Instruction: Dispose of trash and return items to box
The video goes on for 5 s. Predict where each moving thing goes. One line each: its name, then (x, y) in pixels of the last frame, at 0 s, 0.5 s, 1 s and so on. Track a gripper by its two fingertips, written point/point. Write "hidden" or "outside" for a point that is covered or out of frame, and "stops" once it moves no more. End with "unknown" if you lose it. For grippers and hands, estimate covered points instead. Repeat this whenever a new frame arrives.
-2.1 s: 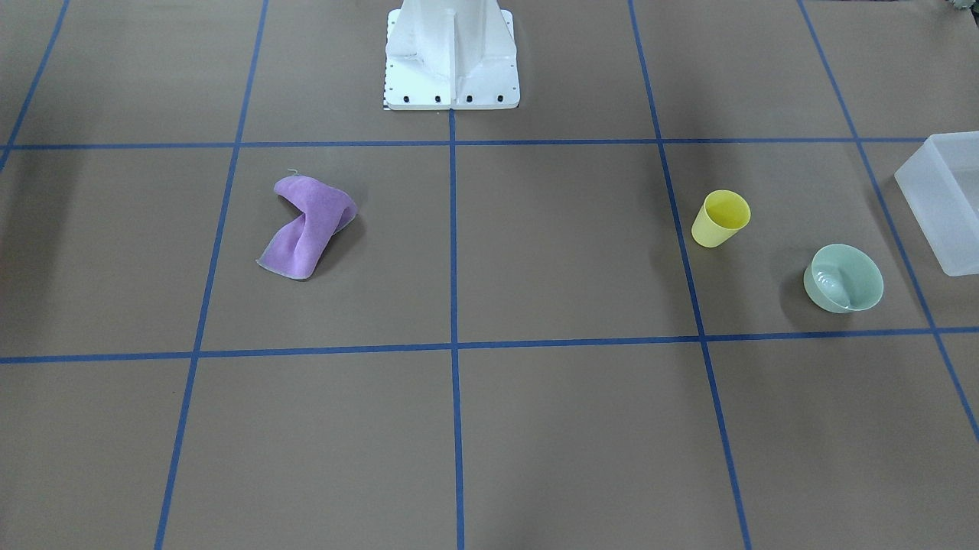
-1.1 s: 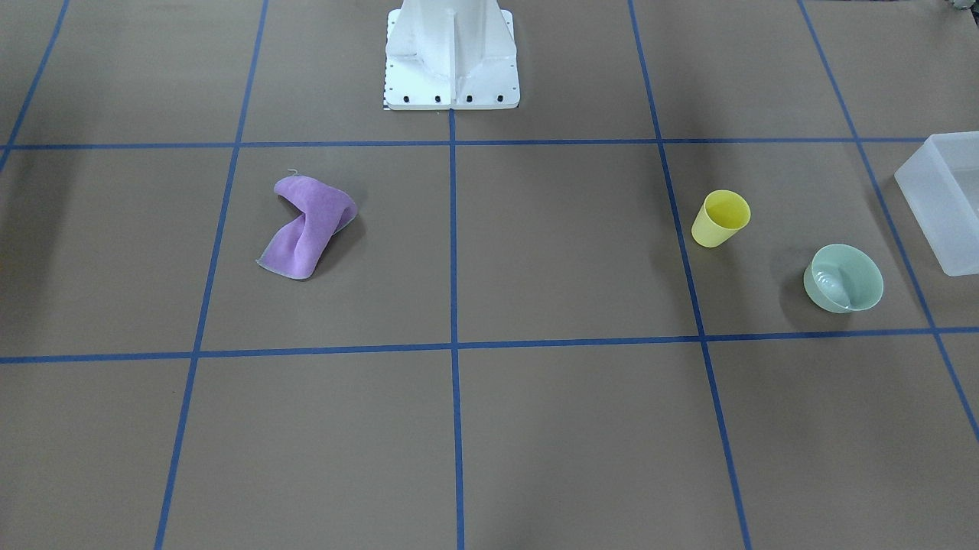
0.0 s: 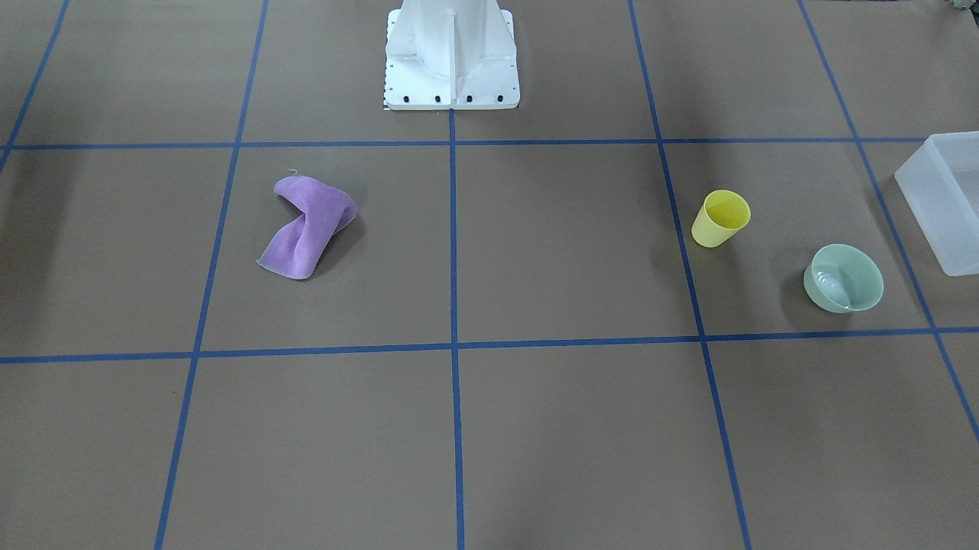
robot's left gripper: outside outside outside outside outside outside/(970, 181) (915, 217)/(867, 214) (914, 260)/(865, 261) (889, 283)/(848, 284) (854, 283)/(846, 283) (855, 268)/(854, 268)

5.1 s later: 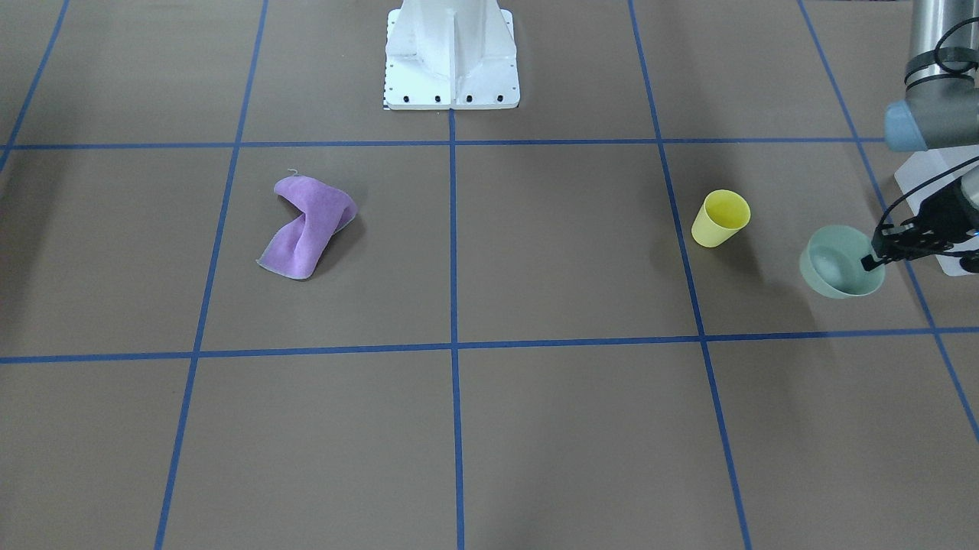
robot's left gripper: (867, 266)/(865, 265) outside outside outside outside outside outside outside outside (887, 188)/(836, 196) (800, 224)/(754, 228)

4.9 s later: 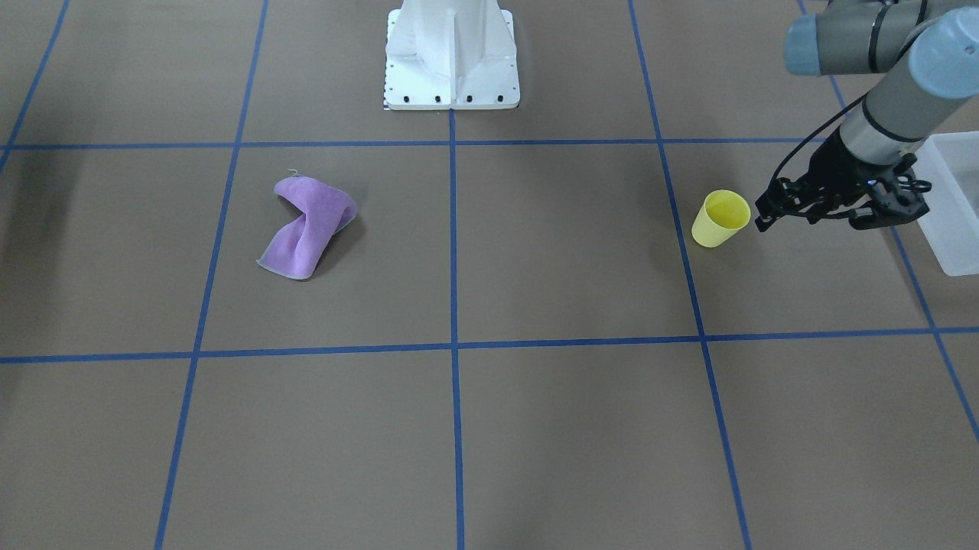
yellow cup: (720, 218) (720, 218) (720, 218) (720, 218) (718, 218) (794, 211) (883, 203) hidden hidden hidden hidden
robot's left gripper: (807, 219)/(760, 225) (777, 226)/(737, 227) (781, 215)/(742, 212) (766, 215)/(732, 212) (741, 215)/(738, 215) (779, 205)/(778, 205) (930, 204)/(929, 203) outside outside outside outside

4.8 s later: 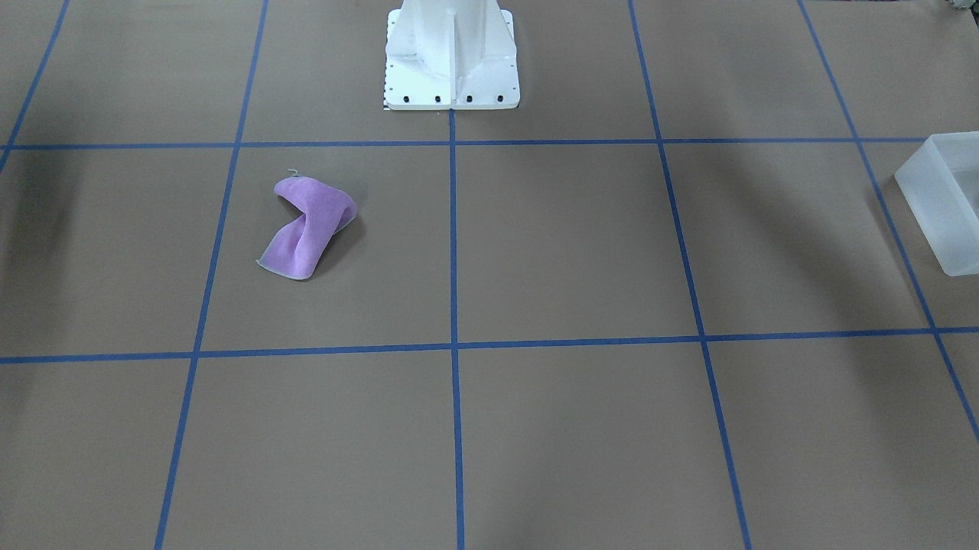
purple cloth: (309, 226) (309, 226) (309, 226) (309, 226) (309, 226) (309, 226) (308, 227) (295, 233) (283, 239) (271, 244) hidden
robot's left gripper: outside outside outside outside outside outside outside/(935, 183) stops
robot's right gripper: outside outside outside outside (4, 239)/outside (203, 214)/(146, 220) (324, 189)/(273, 193) (344, 182)/(295, 185) (324, 190)/(309, 191) (260, 198)/(258, 198) (96, 182)/(93, 182)

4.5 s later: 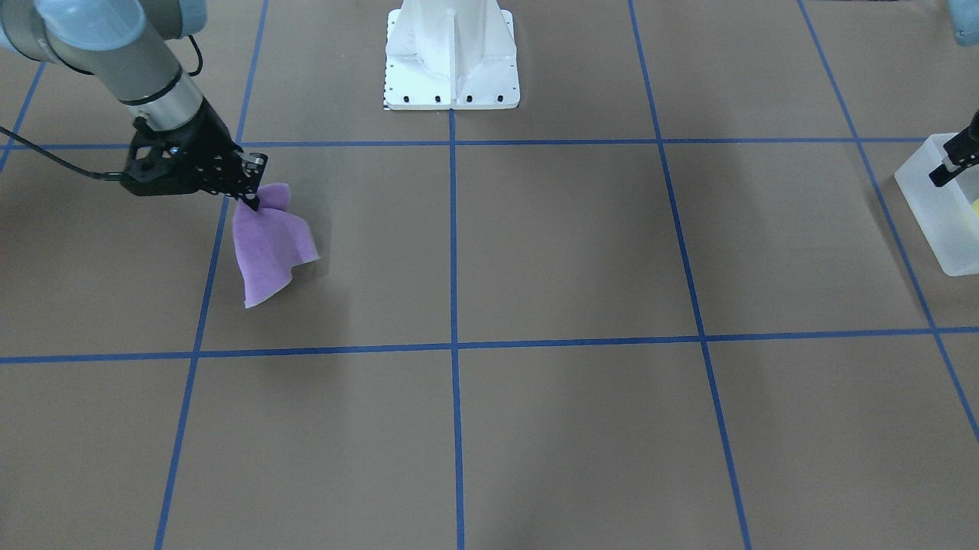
robot's left gripper: outside/(935, 183) outside/(936, 185) outside/(936, 186) outside/(936, 186) outside/(935, 181) outside/(935, 179) outside/(937, 178) outside/(958, 185) outside/(973, 182) outside/(977, 170) outside/(977, 172)
robot's right gripper: (261, 198)/(258, 198) (97, 182)/(94, 182) outside outside outside outside outside outside outside outside outside

